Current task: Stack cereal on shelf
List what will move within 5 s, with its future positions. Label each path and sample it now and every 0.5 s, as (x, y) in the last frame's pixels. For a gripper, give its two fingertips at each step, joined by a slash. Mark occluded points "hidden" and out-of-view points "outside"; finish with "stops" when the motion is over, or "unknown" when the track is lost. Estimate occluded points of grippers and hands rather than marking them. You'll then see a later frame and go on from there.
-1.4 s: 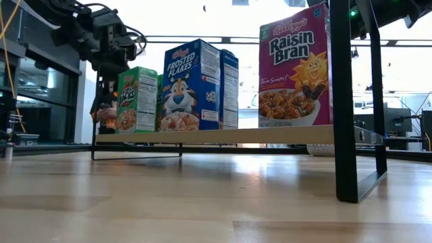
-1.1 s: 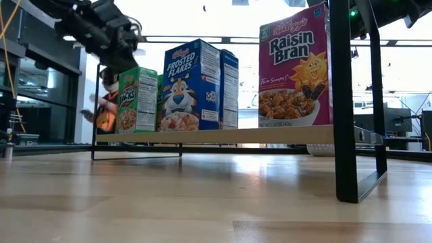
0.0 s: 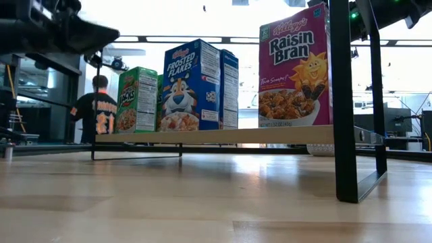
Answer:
robot's left gripper: (120, 33)/(120, 33) (118, 42)/(118, 42) stops
robot's right gripper: (283, 56)/(283, 56) (287, 56)/(287, 56) (312, 57)/(312, 57) (330, 72)/(330, 72) (330, 81)/(329, 81) stops

